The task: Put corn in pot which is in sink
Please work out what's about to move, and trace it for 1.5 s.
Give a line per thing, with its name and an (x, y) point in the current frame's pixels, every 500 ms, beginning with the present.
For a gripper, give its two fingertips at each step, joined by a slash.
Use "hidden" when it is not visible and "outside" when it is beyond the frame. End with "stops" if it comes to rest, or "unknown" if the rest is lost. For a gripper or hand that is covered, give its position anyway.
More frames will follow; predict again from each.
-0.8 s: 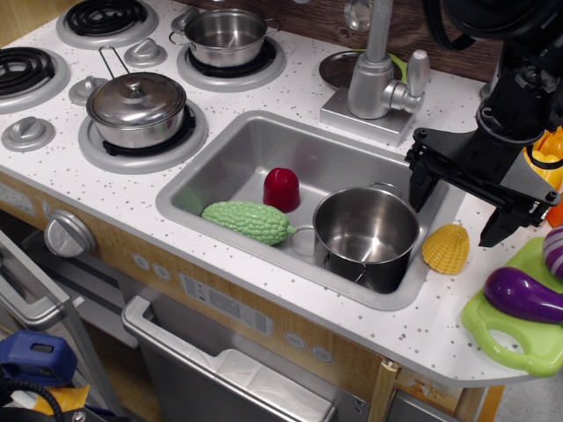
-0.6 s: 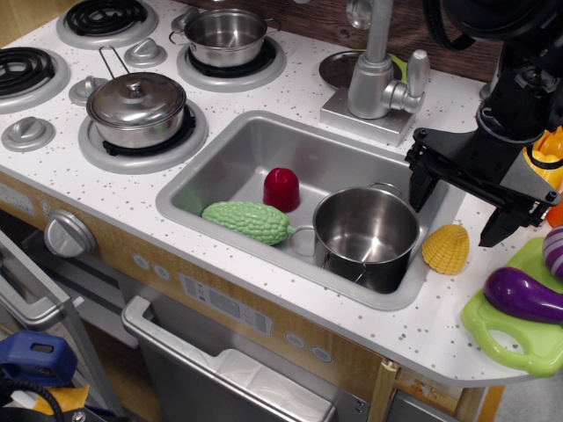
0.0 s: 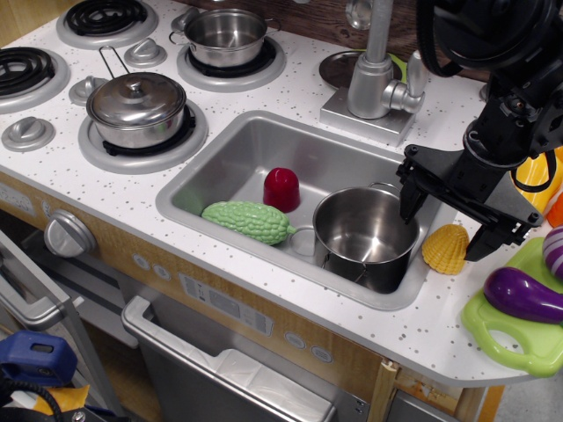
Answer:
yellow toy corn: (446, 249) (445, 248) (439, 246) (434, 244)
black robot gripper: (406, 222)/(470, 259) (408, 231)/(469, 266) (408, 236)/(460, 266) (408, 239)/(453, 266)

